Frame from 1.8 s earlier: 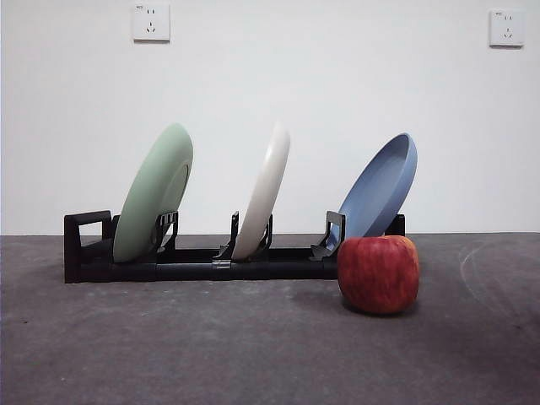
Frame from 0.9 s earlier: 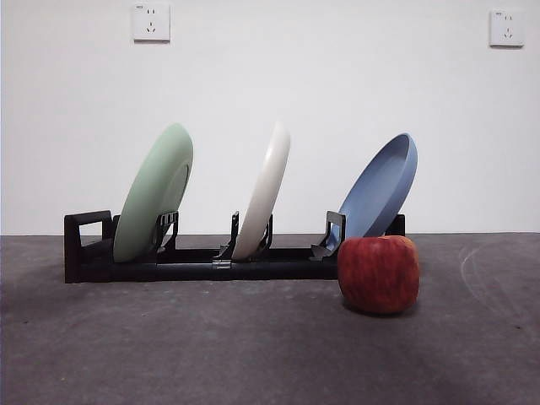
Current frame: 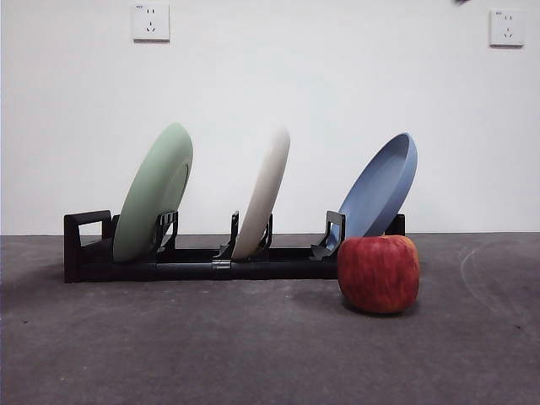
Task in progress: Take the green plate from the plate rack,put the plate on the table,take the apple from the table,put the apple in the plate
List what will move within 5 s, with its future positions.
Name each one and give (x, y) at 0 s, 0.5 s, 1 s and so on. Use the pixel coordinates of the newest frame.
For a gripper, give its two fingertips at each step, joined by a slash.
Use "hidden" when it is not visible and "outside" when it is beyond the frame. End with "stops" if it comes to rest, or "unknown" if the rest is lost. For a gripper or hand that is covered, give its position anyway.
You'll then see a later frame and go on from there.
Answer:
green plate: (154, 193) (154, 193) (154, 193) (154, 193) (154, 193) (154, 193) (159, 171) (167, 101) (145, 9) (107, 79) (121, 221)
left gripper: outside (111, 34)/(156, 1) (131, 83)/(185, 52) (150, 115)/(196, 95) (155, 129)/(195, 115) (151, 147)/(194, 137) (164, 122)/(192, 123) (171, 106)/(191, 115) outside (154, 89)/(173, 101) (177, 188)/(195, 203)
right gripper: outside (368, 3)/(436, 51) (365, 2)/(439, 53) (364, 1)/(442, 55) (364, 2)/(442, 55) (365, 2)/(443, 55) (367, 5)/(446, 55) stops

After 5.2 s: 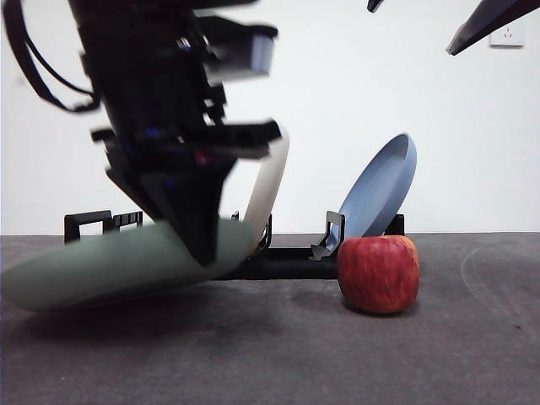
green plate: (128, 265) (133, 297) (138, 317) stops
red apple: (378, 274) (378, 274) (378, 274) (378, 274) (378, 274) (378, 274) (378, 274) (374, 268) (307, 215) (188, 227) (147, 261)
left gripper: (191, 248)/(208, 265) (202, 292)/(224, 309) (197, 328)/(244, 346) outside outside outside outside outside outside outside outside
right gripper: (371, 11)/(449, 53) (371, 11)/(449, 53) (375, 12)/(452, 54) (465, 34)/(526, 76) (443, 44)/(518, 91) (356, 137)/(438, 164) (339, 246)/(420, 242) (344, 255)/(407, 243) (274, 196)/(344, 191) (151, 207)/(232, 205) (109, 244)/(191, 235)

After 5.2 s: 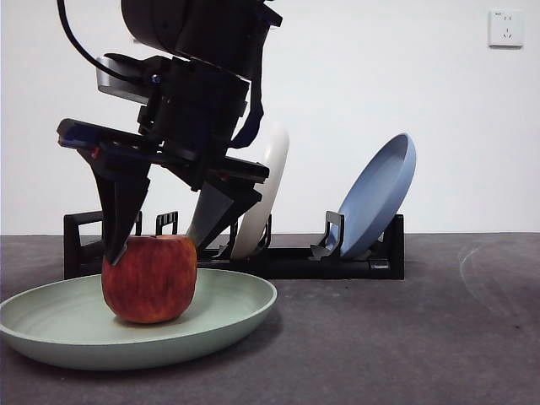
right gripper: (112, 263)/(192, 251) (112, 263)/(192, 251) (92, 235)/(186, 236) (125, 217)/(221, 223) (233, 88)/(318, 94) outside outside outside outside outside outside

